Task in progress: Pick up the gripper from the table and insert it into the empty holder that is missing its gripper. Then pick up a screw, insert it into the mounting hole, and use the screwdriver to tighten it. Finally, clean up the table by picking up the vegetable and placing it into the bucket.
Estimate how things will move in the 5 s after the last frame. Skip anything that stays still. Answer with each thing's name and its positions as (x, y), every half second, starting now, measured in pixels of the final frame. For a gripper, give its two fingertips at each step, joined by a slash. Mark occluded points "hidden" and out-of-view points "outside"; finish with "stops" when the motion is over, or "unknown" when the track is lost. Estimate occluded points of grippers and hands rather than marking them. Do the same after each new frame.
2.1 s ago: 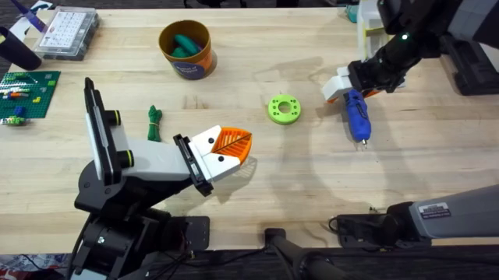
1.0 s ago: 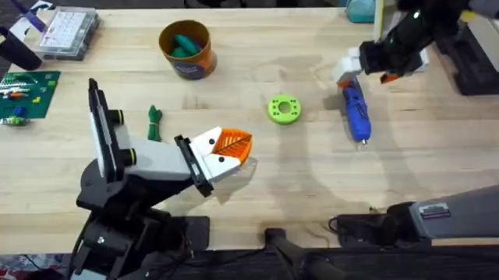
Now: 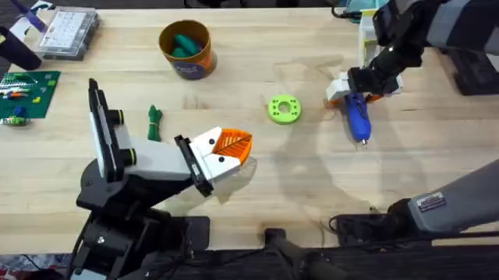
blue electric screwdriver: (356, 109) (354, 109) (361, 92) (376, 63) hidden hidden hidden hidden (237, 5) (240, 14) (239, 25)
right gripper: (332, 106)/(367, 103) (339, 102)/(361, 100) (349, 82)/(368, 81) (362, 51)/(384, 51) outside outside outside outside outside (232, 2)/(232, 0) (227, 17)/(227, 2)

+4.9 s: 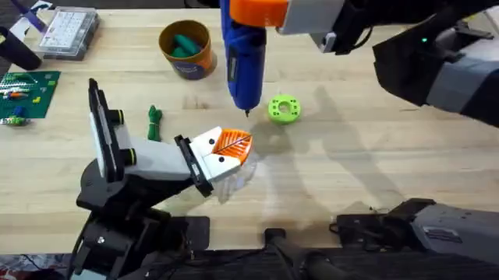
blue electric screwdriver: (243, 22) (221, 36) (203, 45) (194, 47) (185, 49) (182, 50) (182, 50) (185, 54) (187, 58) (189, 61) (186, 62)
right gripper: (232, 12)/(232, 0) (209, 34)/(210, 8) (189, 52)/(194, 17) (181, 57)/(187, 19) (173, 62)/(180, 21) (169, 65)/(177, 22) (169, 65)/(177, 22) (172, 69)/(179, 27) (175, 73)/(182, 33) (179, 78)/(184, 38) (175, 79)/(181, 40)

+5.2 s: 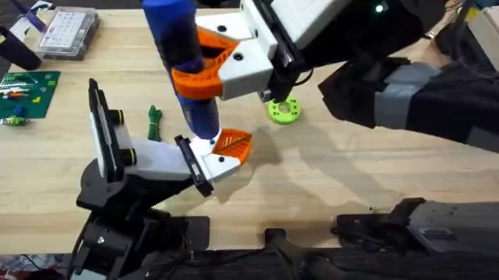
blue electric screwdriver: (185, 62) (186, 64) (186, 66) (186, 66) (187, 67) (187, 67) (187, 67) (186, 68) (185, 65) (178, 32) (214, 22)

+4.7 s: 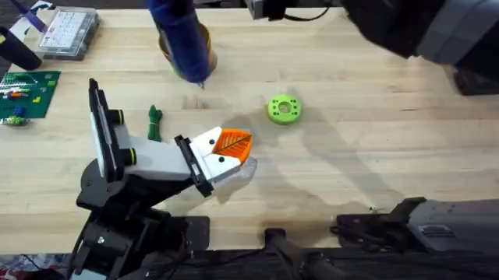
blue electric screwdriver: (175, 11) (241, 30) (307, 49) (350, 71) (353, 87) (356, 95) stops
left gripper: (251, 135)/(252, 137) (251, 135)/(252, 137) (251, 135)/(252, 137) (251, 135)/(252, 137) (251, 135)/(252, 137) (251, 135)/(252, 137) (248, 130)/(255, 142) (232, 118)/(255, 145) (184, 98)/(224, 114) (142, 99)/(197, 104) (125, 104)/(182, 103)
right gripper: outside outside outside (329, 82)/(334, 64) (336, 98)/(339, 80) (339, 110)/(342, 84) (336, 97)/(347, 63) (330, 61)/(359, 37) (339, 48)/(383, 34) (342, 53)/(393, 42) (342, 58)/(393, 46)

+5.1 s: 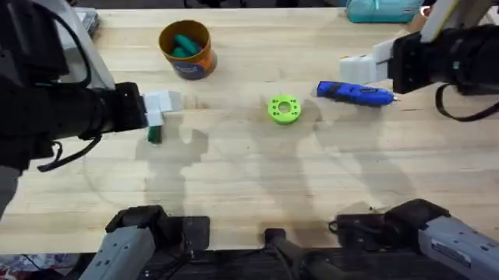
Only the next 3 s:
left gripper: (123, 104)/(179, 103) (125, 119)/(176, 114) (133, 129)/(177, 125) (133, 129)/(177, 125) (134, 129)/(178, 126) (134, 122)/(178, 119) (130, 113)/(175, 108)
right gripper: (342, 58)/(393, 47) (342, 61)/(394, 50) (342, 61)/(394, 49) (342, 60)/(394, 48) (343, 62)/(394, 50) (351, 69)/(403, 57) (359, 76)/(408, 68)

